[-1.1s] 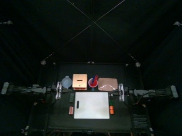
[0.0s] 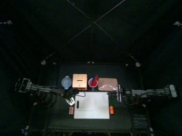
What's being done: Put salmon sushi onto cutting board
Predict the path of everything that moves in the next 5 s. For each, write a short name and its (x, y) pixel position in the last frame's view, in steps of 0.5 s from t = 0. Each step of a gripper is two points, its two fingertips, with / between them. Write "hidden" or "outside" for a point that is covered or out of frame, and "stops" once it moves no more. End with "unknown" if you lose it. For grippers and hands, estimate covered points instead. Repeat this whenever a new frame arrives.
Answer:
salmon sushi: (71, 110) (71, 110) (71, 110) (71, 110) (71, 111) (72, 109) (81, 104) (90, 104) (91, 103) stops
robot's left gripper: (74, 104)/(74, 104) (68, 103)/(72, 105) (67, 106)/(73, 108) (68, 109)/(74, 111) (68, 109)/(73, 111) (71, 106)/(76, 108) (82, 102)/(86, 103) (89, 99)/(94, 101) (90, 101)/(95, 102) (89, 101)/(95, 103) (88, 94)/(92, 99)

